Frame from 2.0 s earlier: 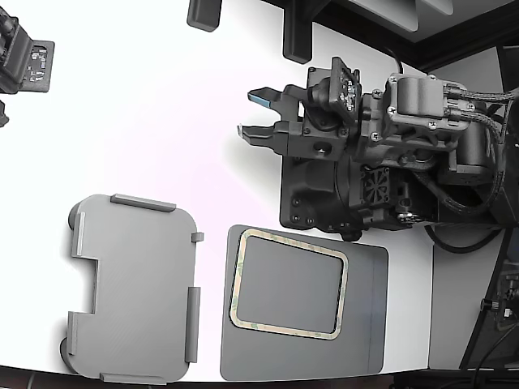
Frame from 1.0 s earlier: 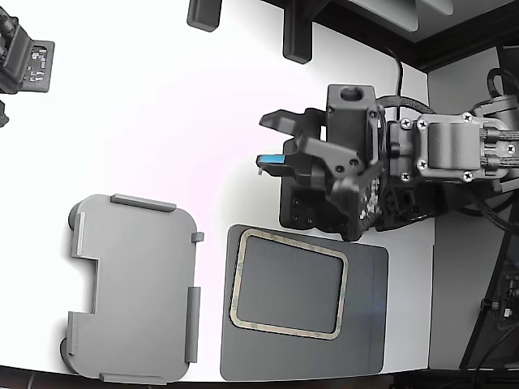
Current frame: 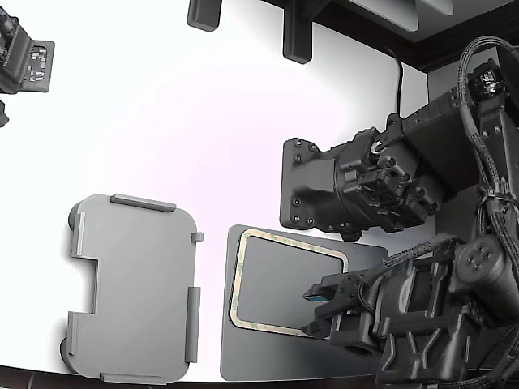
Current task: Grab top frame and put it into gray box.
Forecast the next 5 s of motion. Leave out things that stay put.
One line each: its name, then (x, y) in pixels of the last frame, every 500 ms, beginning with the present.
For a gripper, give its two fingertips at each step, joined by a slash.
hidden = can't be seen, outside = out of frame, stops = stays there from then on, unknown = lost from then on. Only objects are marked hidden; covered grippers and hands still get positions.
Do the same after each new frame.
tape-backed rectangular frame: (289, 285) (289, 285) (289, 285) (289, 285) (289, 285) (289, 285) (289, 285) (289, 285) (295, 293) (297, 321) (227, 351)
black robot gripper: (304, 297)/(301, 330) (319, 318)/(318, 349) (314, 328)/(314, 357) (314, 328)/(312, 351) (313, 328)/(311, 347) (311, 328)/(309, 345) (309, 327)/(307, 343) (308, 327)/(307, 341) (297, 347)/(292, 357) (272, 364)/(268, 370) (217, 300)/(214, 307)

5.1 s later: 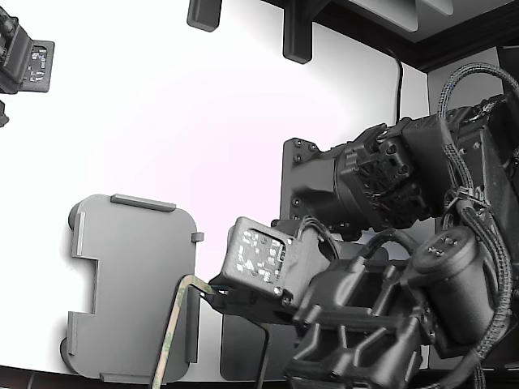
tape-backed rectangular frame: (212, 357) (188, 335) (164, 313) (139, 292) (140, 290) (137, 290) stops
black robot gripper: (206, 288)/(203, 295) (199, 275)/(197, 282) (192, 262)/(191, 270) (186, 250)/(186, 257) (185, 248)/(185, 256) (183, 247)/(183, 255) (182, 246)/(182, 254) (182, 243)/(179, 252) (178, 215)/(163, 223) (189, 126)/(163, 145) (232, 109)/(221, 144)

